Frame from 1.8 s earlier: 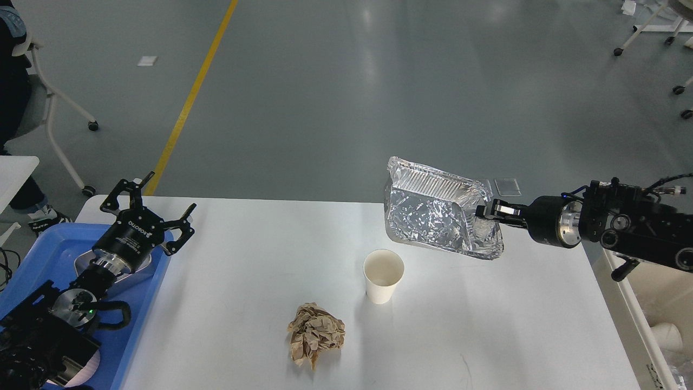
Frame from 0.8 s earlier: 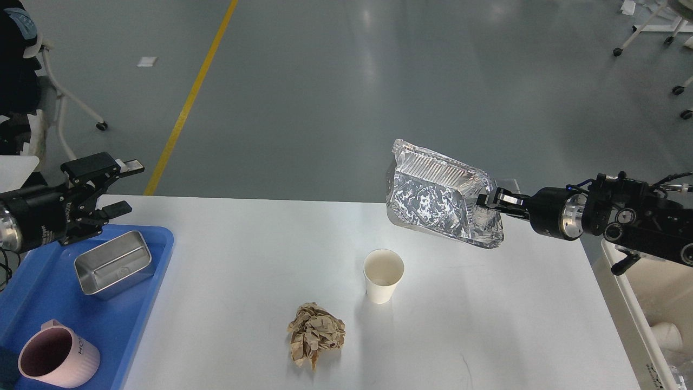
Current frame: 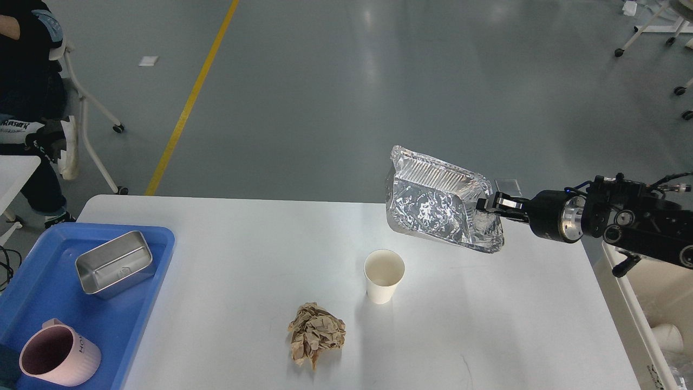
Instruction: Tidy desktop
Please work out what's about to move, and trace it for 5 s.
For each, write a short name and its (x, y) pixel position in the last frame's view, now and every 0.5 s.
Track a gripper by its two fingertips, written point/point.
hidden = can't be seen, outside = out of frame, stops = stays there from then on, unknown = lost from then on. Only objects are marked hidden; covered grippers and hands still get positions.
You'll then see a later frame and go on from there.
aluminium foil tray: (444, 200) (451, 224) (460, 241) (468, 240) (474, 239) (479, 238) (481, 237) (473, 241) (452, 249) (427, 249) (404, 239)
white paper cup: (383, 276) (383, 276) (383, 276) (383, 276) (383, 276) (383, 276) (375, 275) (344, 257) (279, 212) (227, 163) (276, 147)
robot's left gripper: outside (135, 190)/(100, 217) (272, 194)/(239, 214) (326, 217)/(293, 237) (363, 237)/(329, 255) (377, 255)/(344, 270) (360, 272)/(354, 274) (350, 273)/(350, 273) (269, 230)/(269, 230) (204, 169)/(204, 169) (208, 122)/(208, 123)
robot's right gripper: (475, 202)/(475, 202) (485, 238)/(485, 238) (492, 239)/(492, 239) (502, 238)/(502, 238) (506, 238)/(506, 238) (509, 239)/(509, 239) (514, 236)/(514, 236) (514, 237)/(514, 237) (496, 251)/(496, 251) (461, 248)/(461, 248) (426, 238)/(426, 238)

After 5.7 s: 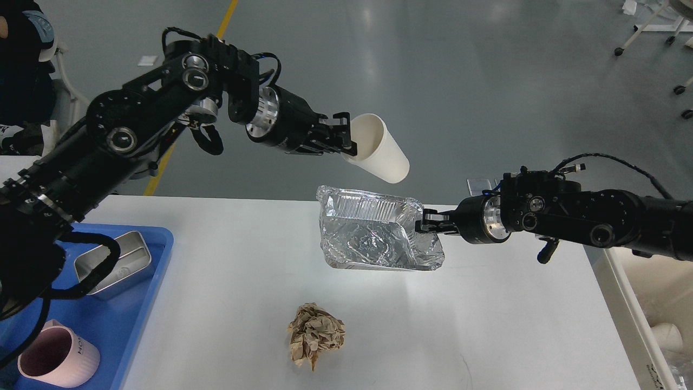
aluminium foil tray: (378, 230) (383, 226) (388, 223) (400, 214) (407, 210) (417, 203) (429, 195) (436, 186) (435, 187) (436, 194) (439, 197)
white paper cup: (376, 148) (391, 193) (393, 209) (411, 209) (417, 205) (426, 201) (439, 191) (446, 182) (444, 186) (445, 192) (449, 195)
robot's left gripper: (347, 139)/(346, 139) (379, 194)/(376, 195) (380, 191)/(339, 200) (377, 156)/(340, 177) (343, 73)/(316, 109) (224, 113)/(219, 143) (42, 159)/(20, 189) outside (182, 249)/(148, 263) (296, 299)/(259, 309) (330, 316)/(295, 323)
robot's right gripper: (413, 226)/(413, 226) (422, 221)/(422, 221) (424, 214)/(424, 214) (443, 210)/(443, 210) (447, 208)/(447, 208) (457, 204)/(457, 204) (471, 196)/(471, 196) (478, 187)/(478, 187) (476, 189)/(476, 189) (476, 195)/(476, 195) (481, 200)/(481, 200)

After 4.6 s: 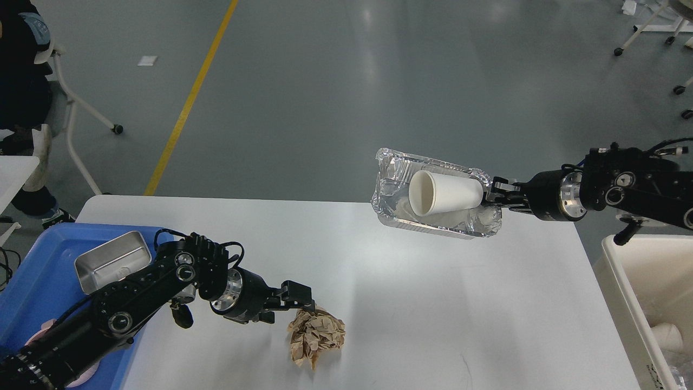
aluminium foil tray: (436, 195) (440, 197) (441, 197) (444, 196) (446, 194) (439, 198) (433, 202) (427, 207) (428, 206) (430, 205) (437, 201)
crumpled brown paper: (316, 334) (316, 337) (289, 311) (237, 255) (109, 174) (159, 138) (273, 159) (387, 180) (394, 192) (399, 202) (408, 201)
robot's left gripper: (308, 303)/(271, 314) (324, 323)/(299, 327) (300, 321)/(300, 321) (253, 244)/(253, 244) (103, 161)/(103, 161) (137, 10)/(136, 11) (324, 88)/(323, 89) (392, 156)/(390, 156) (406, 172)/(366, 181) (412, 160)/(371, 180) (394, 42)/(388, 103)

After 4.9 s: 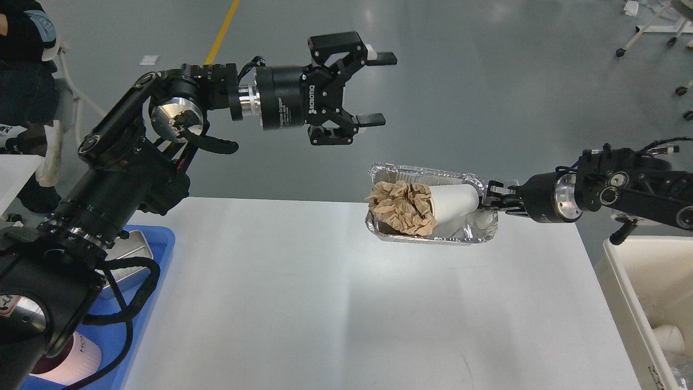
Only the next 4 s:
aluminium foil tray: (431, 205) (481, 172) (536, 148) (614, 159) (680, 195) (688, 227) (684, 283) (684, 290) hidden
white paper cup: (444, 204) (497, 177) (551, 159) (626, 175) (690, 212) hidden hidden hidden hidden
crumpled brown paper: (402, 207) (461, 157) (522, 123) (602, 131) (680, 163) hidden (689, 261) (688, 282) (684, 356)
robot's left gripper: (401, 68)/(387, 122) outside/(277, 19) (229, 102)/(268, 126) (225, 130)/(263, 153) (218, 133)/(255, 158) (218, 135)/(254, 161) (224, 142)/(258, 170) stops
robot's right gripper: (473, 201)/(473, 201) (485, 190)/(485, 190) (562, 182)/(562, 182) (641, 205)/(641, 205) outside outside outside outside outside

